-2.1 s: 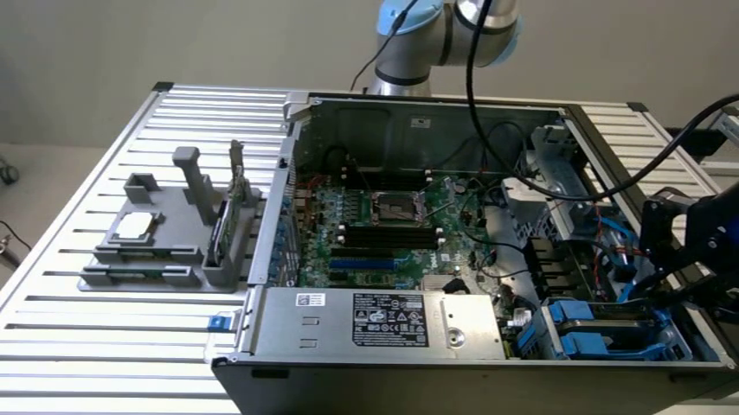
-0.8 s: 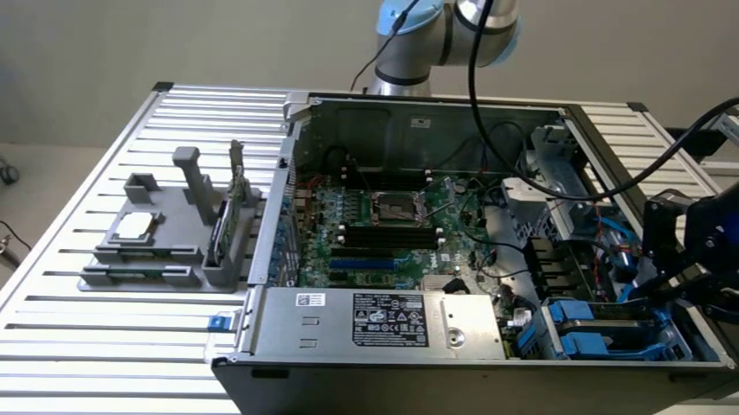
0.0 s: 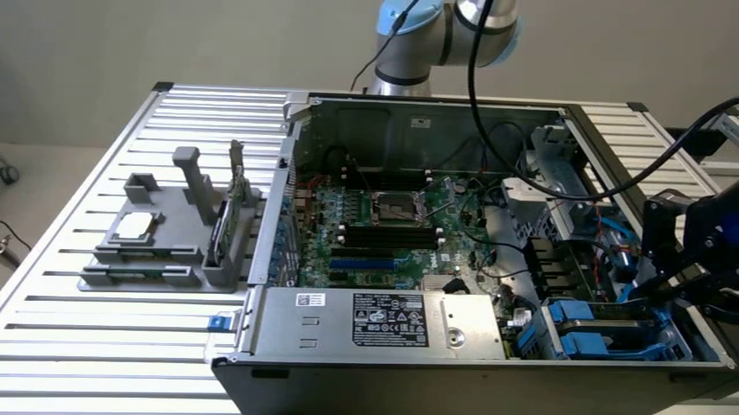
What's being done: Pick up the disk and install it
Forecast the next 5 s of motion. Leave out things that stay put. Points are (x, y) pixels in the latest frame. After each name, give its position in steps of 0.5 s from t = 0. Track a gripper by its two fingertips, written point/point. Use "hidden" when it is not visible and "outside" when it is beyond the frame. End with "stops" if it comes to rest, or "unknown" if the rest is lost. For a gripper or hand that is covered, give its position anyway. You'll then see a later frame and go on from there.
gripper: (651, 298)/(644, 291) (647, 294)/(640, 287) (647, 285)/(639, 277) (646, 285)/(639, 277) (641, 287)/(635, 279) (632, 289)/(626, 281) (624, 289)/(618, 281) (627, 297)/(622, 289) (634, 310)/(627, 302) (636, 314)/(629, 306) (630, 303)/(624, 296)

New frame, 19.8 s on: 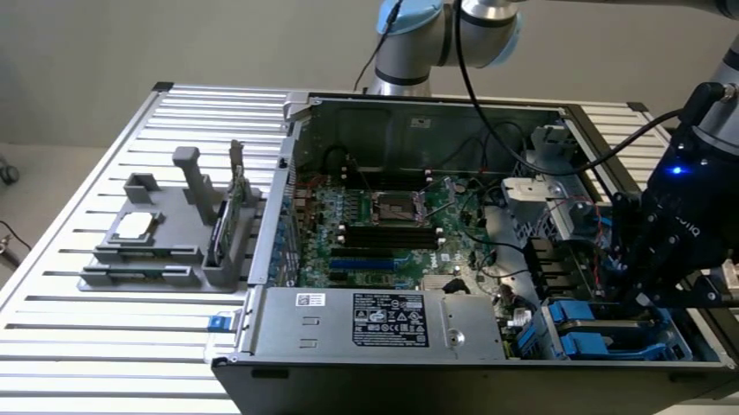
gripper: (625, 310)/(620, 303) (625, 311)/(619, 302) (631, 311)/(620, 297) (637, 306)/(627, 291) (647, 297)/(636, 283) (660, 287)/(647, 272) (656, 281)/(643, 266) (641, 276)/(630, 261) (635, 275)/(624, 261) (628, 278)/(619, 264) (621, 278)/(612, 264)

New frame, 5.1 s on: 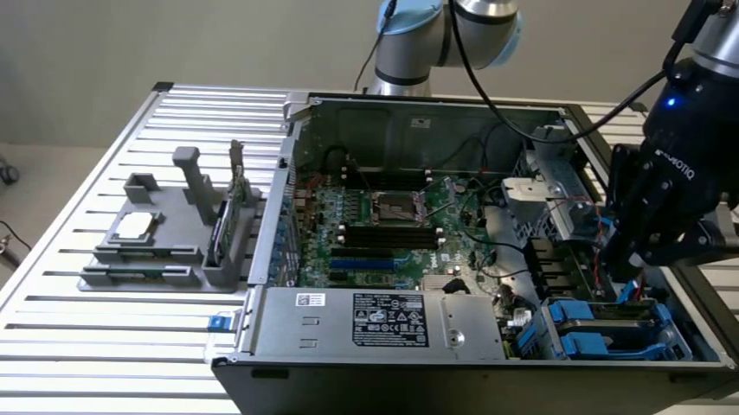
gripper: (620, 278)/(611, 264) (616, 277)/(608, 263) (615, 277)/(607, 263) (614, 278)/(607, 264) (614, 279)/(606, 265) (610, 276)/(607, 269) (609, 276)/(606, 271) (609, 276)/(606, 271) (607, 277)/(604, 271) (608, 280)/(605, 274) (610, 283)/(607, 278)

